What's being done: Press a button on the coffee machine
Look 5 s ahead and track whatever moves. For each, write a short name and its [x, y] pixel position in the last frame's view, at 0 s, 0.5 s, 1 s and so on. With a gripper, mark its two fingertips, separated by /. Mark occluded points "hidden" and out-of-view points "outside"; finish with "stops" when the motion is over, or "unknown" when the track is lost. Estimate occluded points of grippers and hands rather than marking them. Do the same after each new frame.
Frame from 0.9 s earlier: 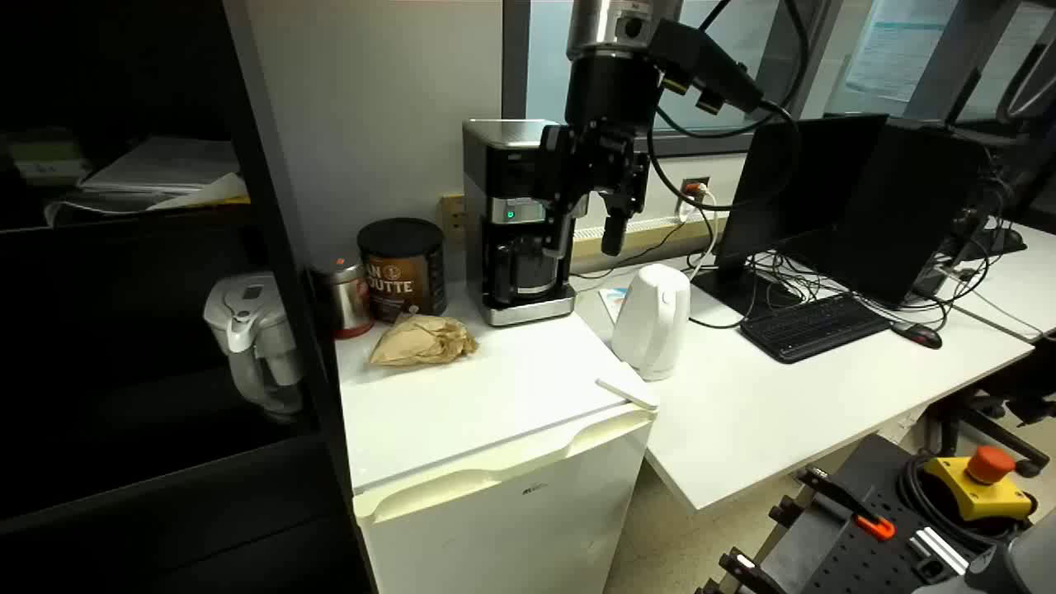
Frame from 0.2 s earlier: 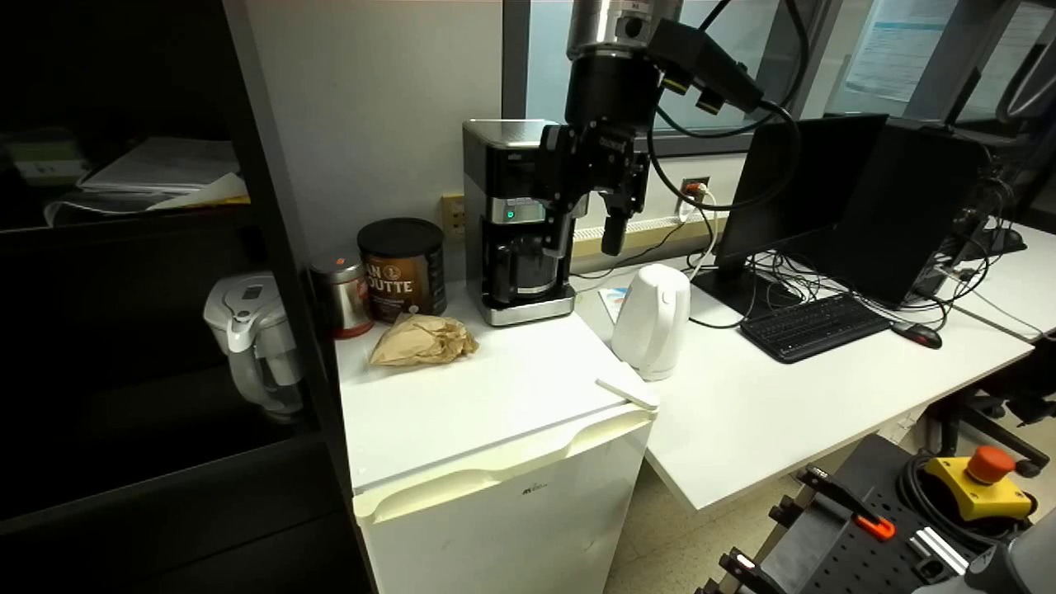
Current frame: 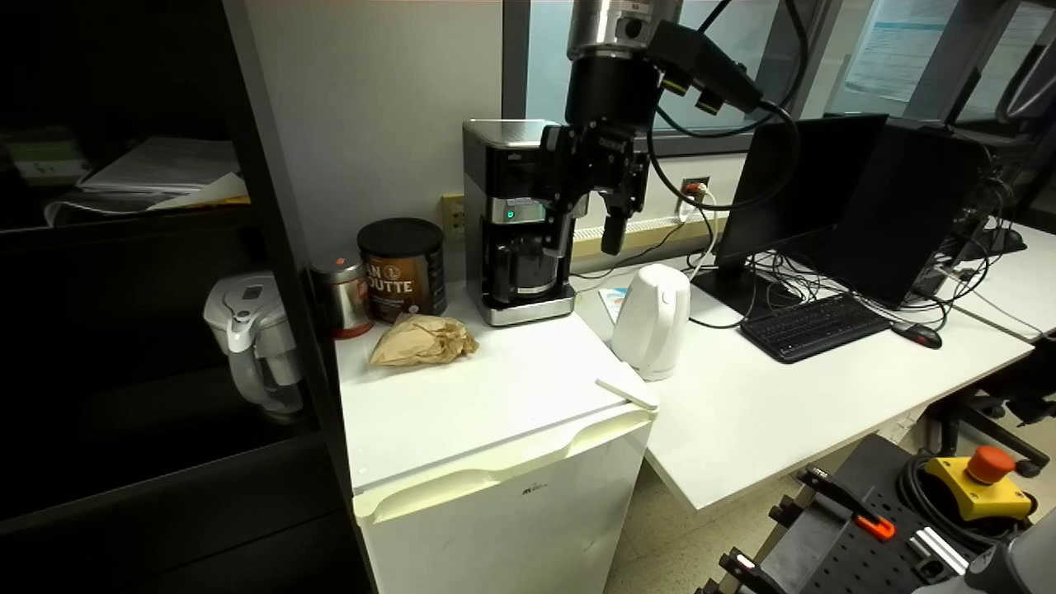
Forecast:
gripper: [610, 253]/[558, 257] [608, 240]/[564, 257] [599, 211]/[564, 244] [596, 201]/[573, 229] [596, 201]/[592, 205] [597, 196]/[597, 197] [588, 196]/[588, 197] [577, 198]/[577, 199] [571, 199]/[570, 199] stops

